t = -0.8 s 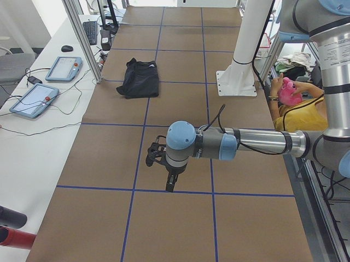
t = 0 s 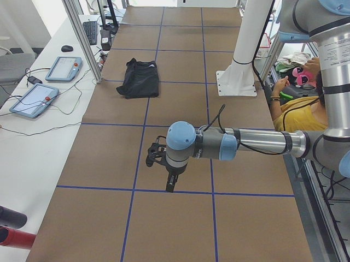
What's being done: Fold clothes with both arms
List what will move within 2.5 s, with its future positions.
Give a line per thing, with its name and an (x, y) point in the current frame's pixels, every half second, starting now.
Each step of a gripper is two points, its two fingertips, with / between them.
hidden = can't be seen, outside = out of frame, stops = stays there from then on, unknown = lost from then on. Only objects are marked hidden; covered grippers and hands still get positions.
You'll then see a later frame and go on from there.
robot's left gripper: (171, 188)/(176, 168) (171, 188)/(176, 168) (171, 188)/(176, 168) (171, 188)/(176, 168) (171, 190)/(177, 170) (174, 195)/(178, 176)

